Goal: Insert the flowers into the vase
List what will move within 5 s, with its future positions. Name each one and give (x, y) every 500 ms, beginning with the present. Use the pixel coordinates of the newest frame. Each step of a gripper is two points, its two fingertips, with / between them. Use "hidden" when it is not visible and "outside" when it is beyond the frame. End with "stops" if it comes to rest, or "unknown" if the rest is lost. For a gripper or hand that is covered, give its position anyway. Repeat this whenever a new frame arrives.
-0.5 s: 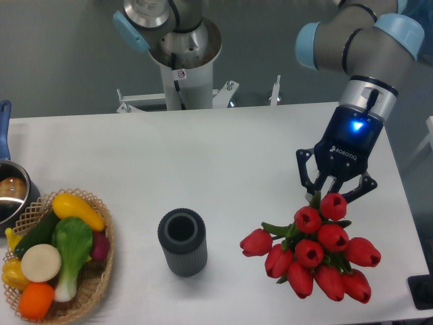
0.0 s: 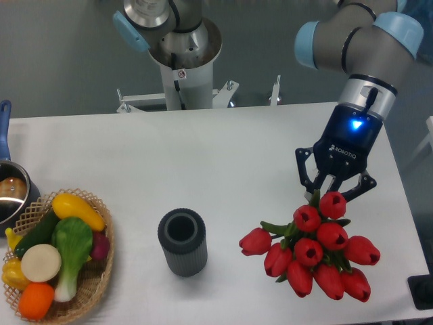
red tulip bouquet: (313, 241) (300, 228) (287, 216) (257, 181) (225, 143) (193, 149) (185, 159) (179, 167) (174, 175) (172, 181) (170, 197)
gripper: (314, 221)/(306, 217) (313, 221)/(305, 217) (295, 217)/(287, 212) (259, 206)/(253, 200) (226, 187)/(221, 182) (192, 192)/(187, 186) (188, 195)/(184, 189) (181, 201)/(177, 195) (177, 203)/(173, 197) (173, 207)/(169, 202) (173, 218)/(169, 212)

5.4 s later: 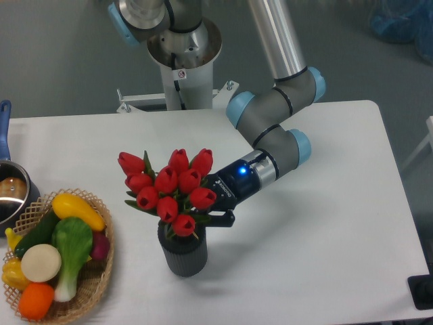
red tulip bouquet: (172, 204) (177, 209) (176, 209) (174, 207) (172, 210) (164, 217) (160, 219) (162, 225) stops
gripper: (176, 224)/(172, 219) (182, 229)/(177, 223) (181, 228)/(176, 222) (180, 228)/(174, 221) (181, 229)/(174, 220) (182, 231)/(173, 219) (181, 231)/(172, 220) (182, 231)/(172, 220) (187, 234)/(171, 215) (208, 236)/(179, 205) (237, 218)/(205, 191)

